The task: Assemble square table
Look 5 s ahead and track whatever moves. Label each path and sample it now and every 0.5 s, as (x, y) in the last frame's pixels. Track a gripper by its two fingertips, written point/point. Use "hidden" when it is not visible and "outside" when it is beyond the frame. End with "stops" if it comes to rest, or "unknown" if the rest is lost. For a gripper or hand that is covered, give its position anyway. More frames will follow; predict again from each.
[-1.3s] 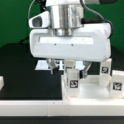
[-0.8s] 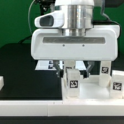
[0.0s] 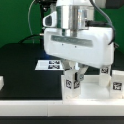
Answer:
gripper: (69, 76)/(77, 79) (73, 76)/(75, 79) (66, 75)/(85, 81) (61, 77)/(87, 79) (69, 77)/(84, 77) (69, 77)/(79, 79) (75, 76)/(77, 79) (71, 76)/(78, 82) (63, 77)/(81, 81) (62, 76)/(87, 77) (65, 76)/(82, 77)

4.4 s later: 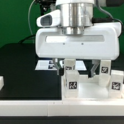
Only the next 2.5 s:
gripper: (64, 75)/(88, 77) (65, 76)/(83, 77) (69, 76)/(78, 78) (73, 75)/(75, 79) (75, 75)/(71, 79) (76, 75)/(69, 79)

